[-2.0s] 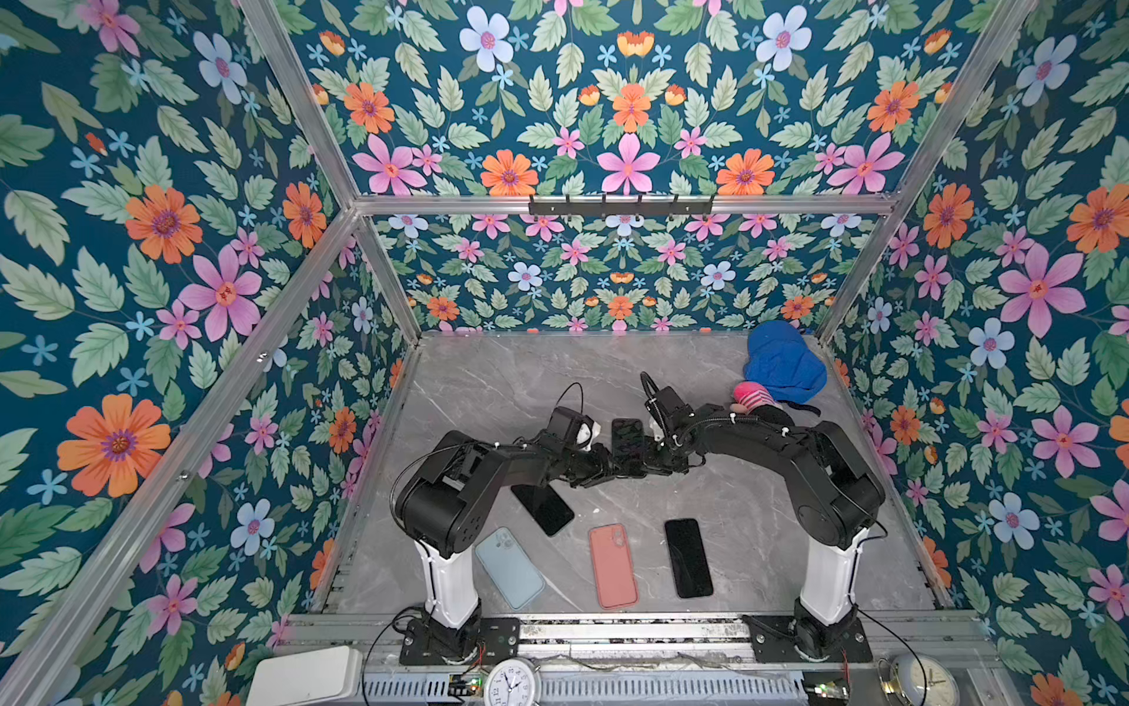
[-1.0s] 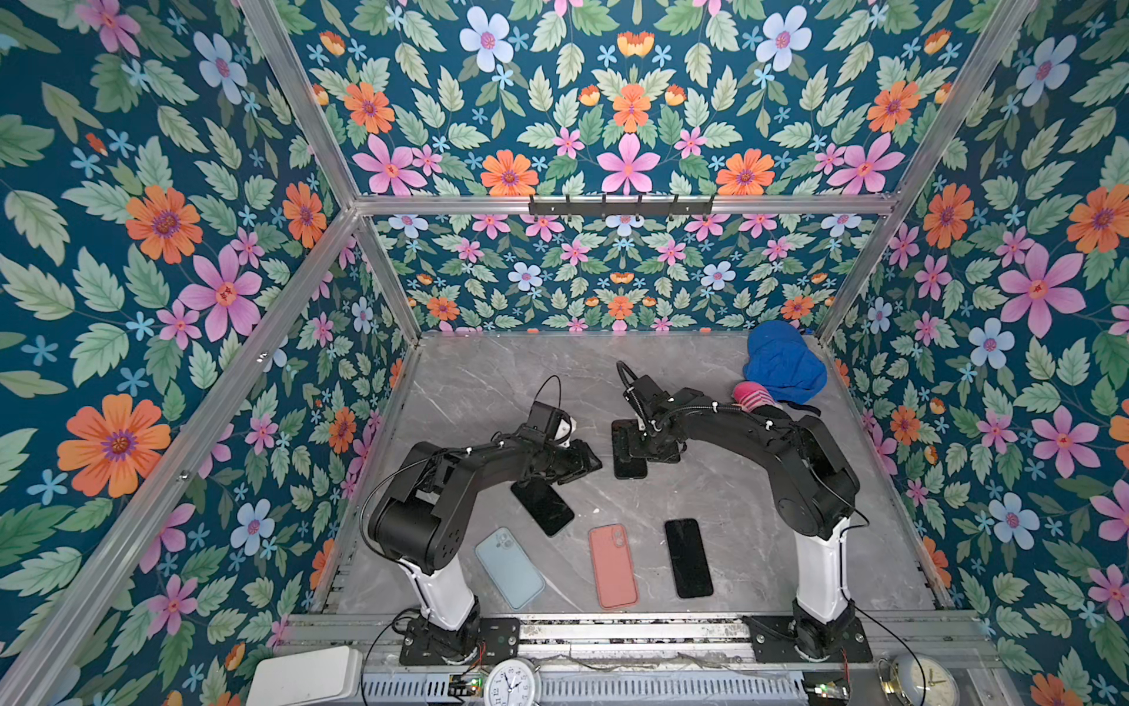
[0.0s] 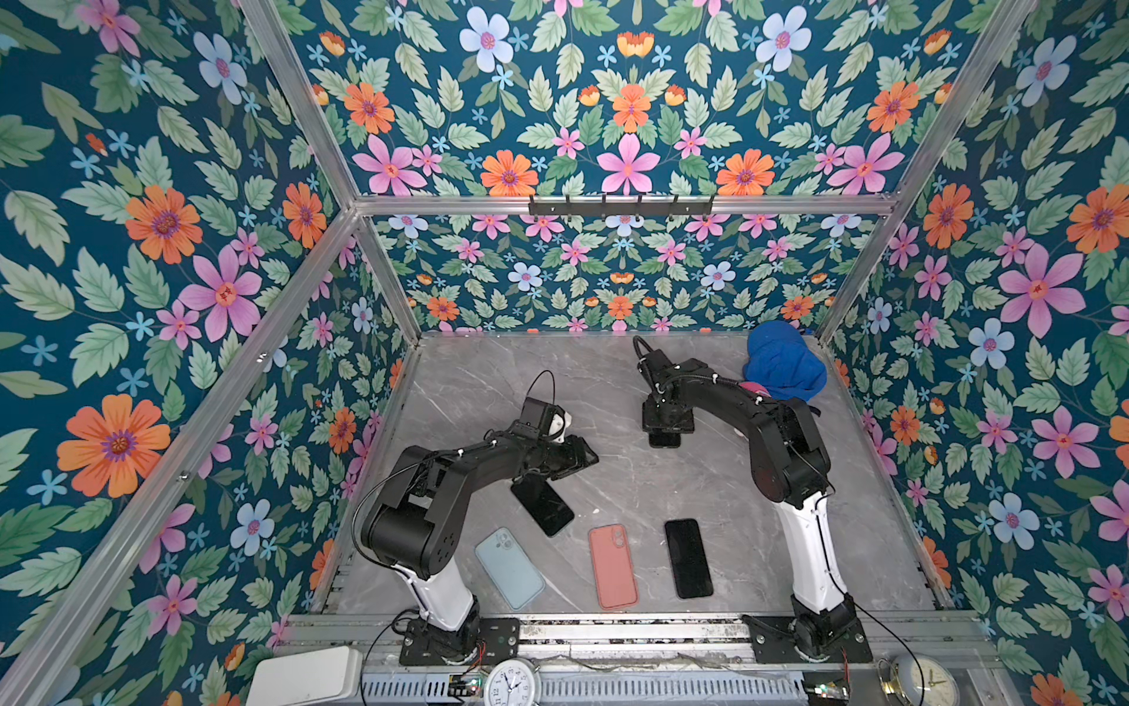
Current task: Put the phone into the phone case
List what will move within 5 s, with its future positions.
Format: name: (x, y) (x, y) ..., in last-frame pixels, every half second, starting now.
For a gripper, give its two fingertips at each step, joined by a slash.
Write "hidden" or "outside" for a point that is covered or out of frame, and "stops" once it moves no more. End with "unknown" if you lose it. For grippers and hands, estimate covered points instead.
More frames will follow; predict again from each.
black phone: (688, 558) (688, 558) (688, 558) (688, 558) (688, 558) (682, 545) (674, 531) (669, 521) (663, 495) (664, 466) (665, 460)
robot's left gripper: (580, 467)/(598, 459) (579, 468)/(599, 460) (591, 498)/(615, 493) (600, 507)/(624, 501) (609, 503)/(633, 497) (624, 500)/(644, 494) (647, 509)/(657, 504) (652, 506)/(653, 505) (641, 475)/(642, 474) (642, 453)/(642, 451) (643, 449)/(643, 447)
robot's right gripper: (650, 429)/(677, 430) (654, 417)/(688, 415) (661, 510)/(703, 503) (676, 567)/(724, 566) (671, 576)/(713, 576) (672, 558)/(701, 555) (659, 544)/(688, 538) (654, 541)/(685, 534) (679, 504)/(706, 521) (682, 480)/(688, 496) (682, 468)/(683, 473)

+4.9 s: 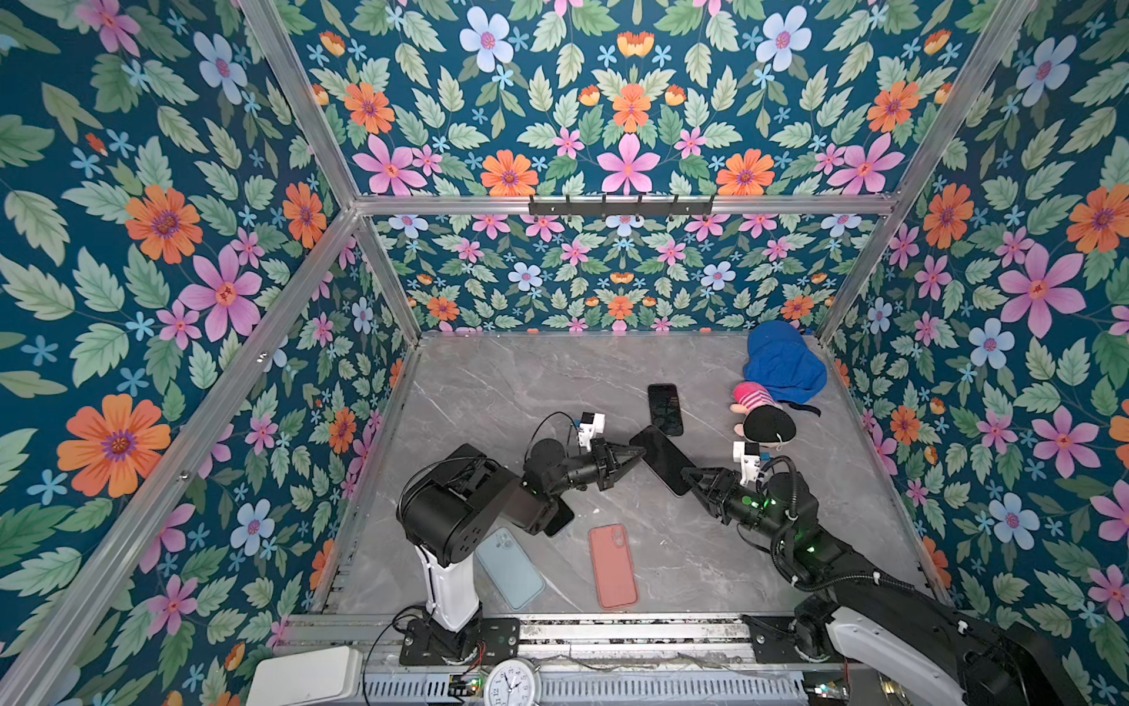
black phone: (665, 461) (665, 458) (671, 476) (677, 490) (676, 492) (671, 486) (653, 478) (640, 484) (626, 489) stops
pink phone case: (612, 565) (612, 565) (612, 565) (612, 565) (618, 559) (627, 533) (623, 504) stops
robot's left gripper: (643, 451)/(643, 449) (641, 456)/(644, 448) (620, 474)/(634, 470) (593, 516)/(612, 525) (596, 528)/(604, 533) (596, 522)/(597, 523) (588, 495)/(594, 496) (575, 492)/(590, 490) (587, 488)/(602, 484) stops
robot's right gripper: (682, 471)/(684, 478) (680, 465)/(680, 466) (687, 480)/(688, 482) (687, 499)/(688, 501) (690, 494)/(691, 496) (693, 484)/(695, 485) (672, 480)/(673, 482) (655, 486)/(656, 488) (643, 486)/(645, 488) (642, 490)/(642, 491) (642, 487)/(654, 498)

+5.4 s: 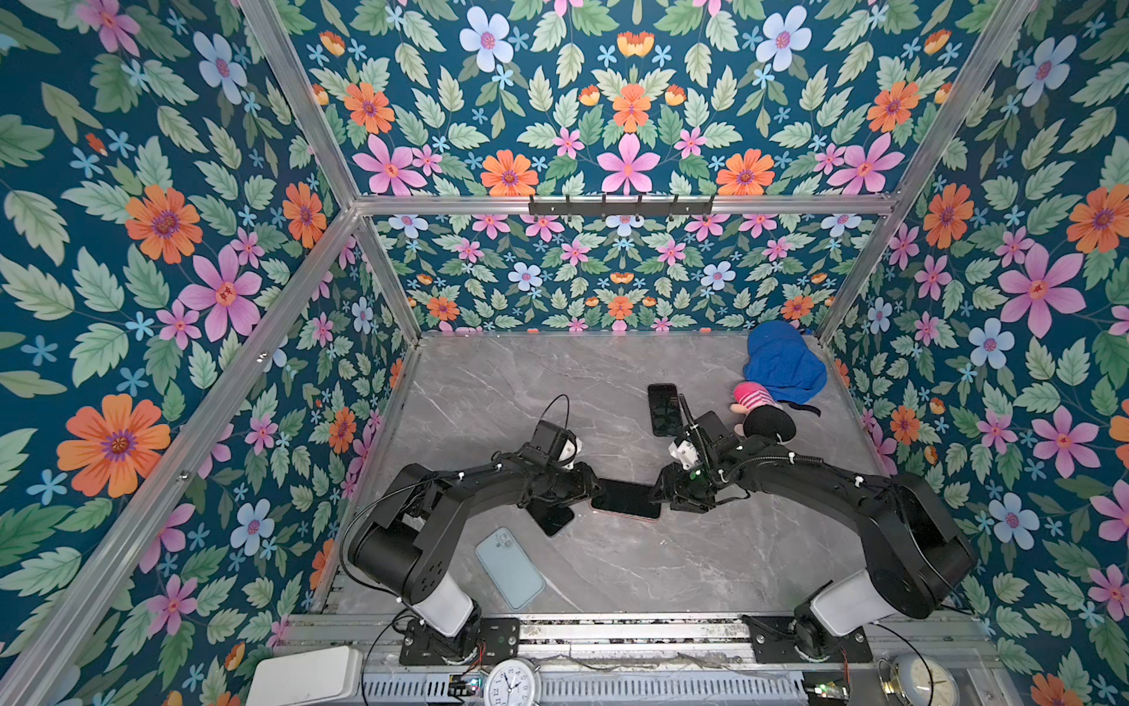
black phone: (626, 498) (626, 498) (626, 498) (627, 498) (629, 498) (631, 495) (633, 487) (641, 478) stops
pink phone case: (626, 499) (626, 499) (626, 499) (627, 499) (629, 499) (631, 496) (633, 489) (641, 480) stops
robot's left gripper: (589, 495)/(604, 491) (591, 498)/(605, 493) (592, 499)/(605, 494) (594, 498)/(608, 493) (595, 495)/(609, 490) (593, 514)/(615, 510) (620, 509)/(636, 506) (615, 494)/(629, 492) (629, 506)/(641, 503) stops
robot's right gripper: (649, 498)/(669, 506) (655, 508)/(663, 511) (657, 514)/(660, 515) (657, 515)/(658, 516) (656, 515)/(657, 516) (643, 483)/(661, 484) (649, 501)/(665, 501) (650, 504)/(667, 505) (652, 489)/(670, 493) stops

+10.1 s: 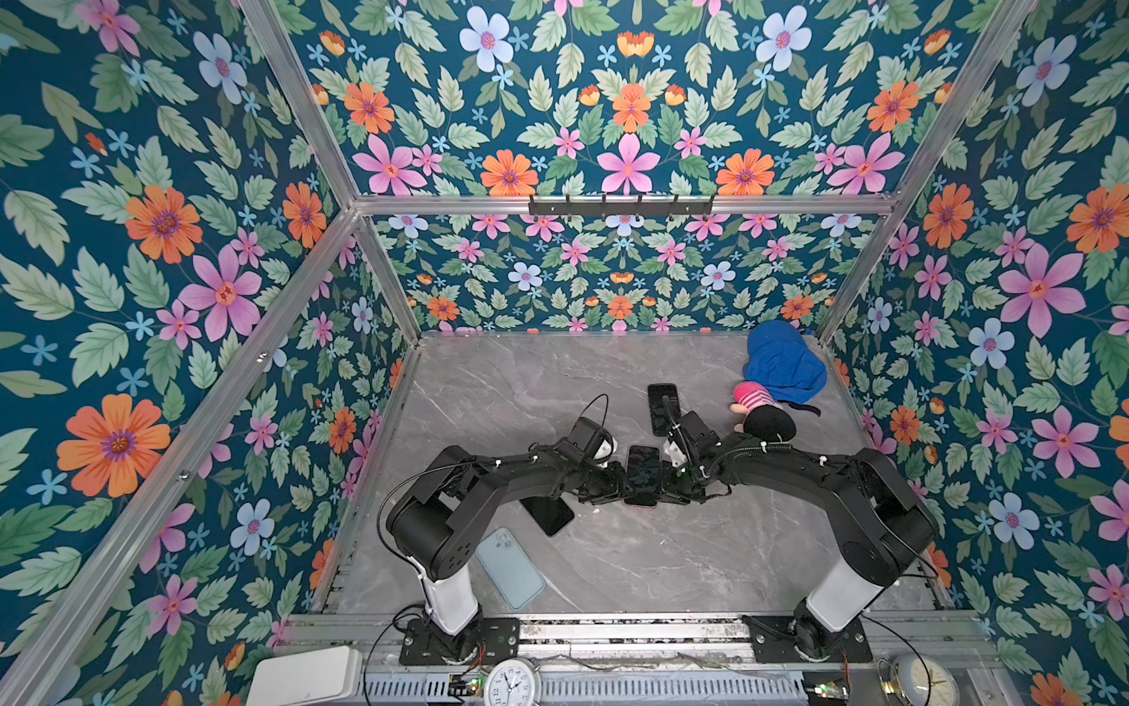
black phone: (642, 475) (639, 475) (642, 477) (643, 478) (644, 478) (644, 478) (649, 470) (677, 430) (698, 397) stops
pink phone case: (642, 477) (639, 477) (642, 478) (643, 479) (644, 480) (644, 480) (649, 472) (677, 431) (698, 399) stops
robot's left gripper: (623, 497)/(636, 493) (623, 500)/(633, 497) (626, 502)/(631, 500) (627, 510)/(632, 508) (620, 500)/(631, 498) (580, 489)/(606, 480) (578, 486)/(603, 478) (578, 459)/(602, 451) (573, 461)/(598, 453) (557, 475)/(581, 467) (504, 515)/(526, 503)
robot's right gripper: (654, 498)/(657, 499) (652, 500)/(653, 501) (654, 494)/(658, 495) (652, 501)/(664, 504) (643, 492)/(674, 498) (623, 488)/(663, 490) (635, 483)/(662, 483) (678, 413)/(706, 413) (687, 406)/(713, 404) (680, 405)/(714, 402) (565, 491)/(596, 468)

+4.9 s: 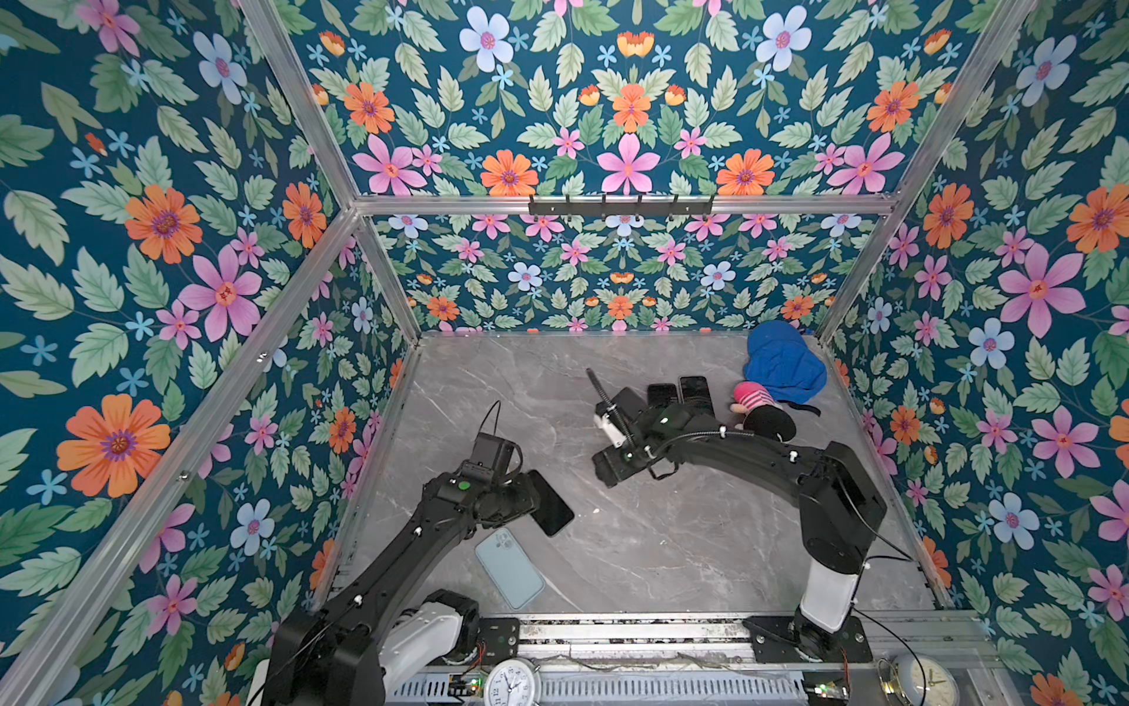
black phone: (542, 503) (542, 503) (542, 503) (570, 491) (585, 491) (612, 494) (635, 491) (639, 484) (640, 477) stops
light blue phone case: (510, 567) (510, 567) (510, 567) (510, 567) (513, 567) (535, 542) (574, 492) (584, 486) stops
robot's left gripper: (517, 509)/(539, 499) (474, 532)/(501, 512) (458, 548)/(483, 522) (479, 563)/(497, 546) (496, 583)/(509, 572) (519, 550)/(522, 548) (558, 501)/(558, 501) (574, 485)/(588, 475) (605, 460)/(615, 451) (613, 453)/(617, 448) (613, 451)/(615, 449)
robot's right gripper: (599, 473)/(631, 456) (532, 515)/(562, 485) (535, 517)/(563, 487) (560, 500)/(583, 482) (571, 497)/(595, 482) (598, 501)/(623, 487) (622, 498)/(647, 486) (634, 491)/(659, 478) (628, 485)/(652, 471) (623, 482)/(646, 468) (620, 481)/(647, 466)

